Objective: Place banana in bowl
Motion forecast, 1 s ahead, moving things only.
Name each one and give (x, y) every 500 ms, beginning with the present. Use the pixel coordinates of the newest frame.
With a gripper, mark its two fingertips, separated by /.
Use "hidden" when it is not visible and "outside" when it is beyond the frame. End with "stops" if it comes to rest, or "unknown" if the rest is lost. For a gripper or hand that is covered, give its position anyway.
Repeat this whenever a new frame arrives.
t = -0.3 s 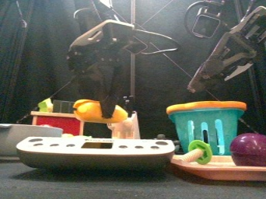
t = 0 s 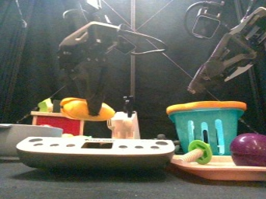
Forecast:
yellow toy banana: (87, 110) (41, 97) (26, 113)
left gripper: (94, 115)/(92, 112) (47, 102)/(47, 99) (30, 118)/(33, 115)

